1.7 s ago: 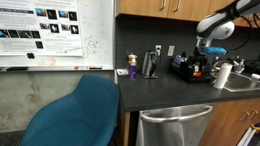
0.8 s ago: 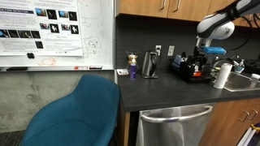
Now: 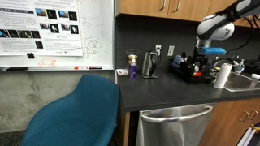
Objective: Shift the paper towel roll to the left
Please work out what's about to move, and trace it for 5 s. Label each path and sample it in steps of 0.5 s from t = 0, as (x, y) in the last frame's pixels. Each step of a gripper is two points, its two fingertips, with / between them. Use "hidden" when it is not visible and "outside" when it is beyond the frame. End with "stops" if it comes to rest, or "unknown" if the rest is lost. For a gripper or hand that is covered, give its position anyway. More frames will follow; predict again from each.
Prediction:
gripper: (199, 71)/(189, 71) (199, 71)/(189, 71) (199, 71)/(189, 71) (202, 71)/(192, 71) (210, 73)/(199, 73) (224, 75)/(213, 75) (228, 74)/(223, 74) (226, 68)/(226, 68) (226, 65)/(226, 65) stops

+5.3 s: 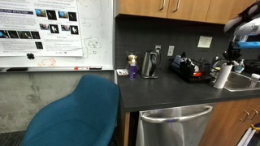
gripper: (228, 65)/(228, 65) (228, 64)/(228, 64) (229, 64)/(229, 64) (231, 63)/(231, 63) (232, 63)/(232, 63) (231, 62)/(231, 62) (230, 62)/(230, 62) (231, 63)/(230, 63) (232, 63)/(229, 63) (232, 63)/(228, 63) (205, 68)/(202, 69)

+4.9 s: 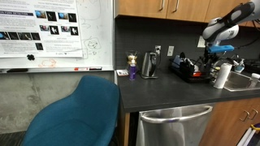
gripper: (209, 68)/(205, 68) (197, 70)/(197, 70) (206, 70)/(205, 70) (218, 69)/(218, 69) (230, 67)/(230, 67) (244, 63)/(244, 64) (242, 62)/(242, 62) (235, 61)/(235, 61) (228, 64)/(228, 64) (227, 68)/(227, 67) (228, 68)/(225, 67)

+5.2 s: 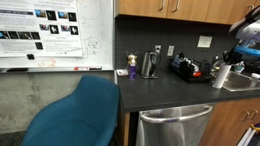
white paper towel roll: (222, 75) (216, 75) (209, 75) (203, 76) (203, 76) (203, 76) (205, 78) (208, 79) (208, 74) (205, 73) (199, 75)
gripper: (227, 68)/(224, 67) (221, 66)/(218, 65) (214, 65)/(211, 65) (207, 65)/(204, 65) (207, 65)/(204, 65) (207, 65)/(204, 65) (209, 67)/(206, 67) (212, 69)/(209, 69) (213, 64)/(210, 63) (210, 62)/(207, 62) (205, 64)/(202, 64)

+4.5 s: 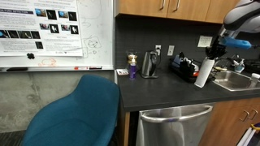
white paper towel roll: (204, 73) (198, 75) (193, 76) (186, 77) (178, 75) (169, 72) (162, 72) (157, 73) (152, 74) stops
gripper: (210, 62)/(207, 62) (204, 64)/(201, 64) (197, 65)/(195, 65) (191, 65)/(188, 65) (183, 63)/(180, 63) (174, 61)/(171, 60) (166, 59)/(164, 59) (160, 61)/(157, 60) (155, 63)/(152, 63) (152, 64)/(150, 64) (152, 64)/(150, 64)

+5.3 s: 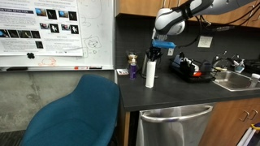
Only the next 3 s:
gripper: (152, 64)/(150, 64) (151, 64)/(151, 64) (151, 63)/(151, 63) (153, 59)/(153, 59) (159, 56)/(159, 56) (173, 54)/(173, 54) (189, 55)/(187, 55)

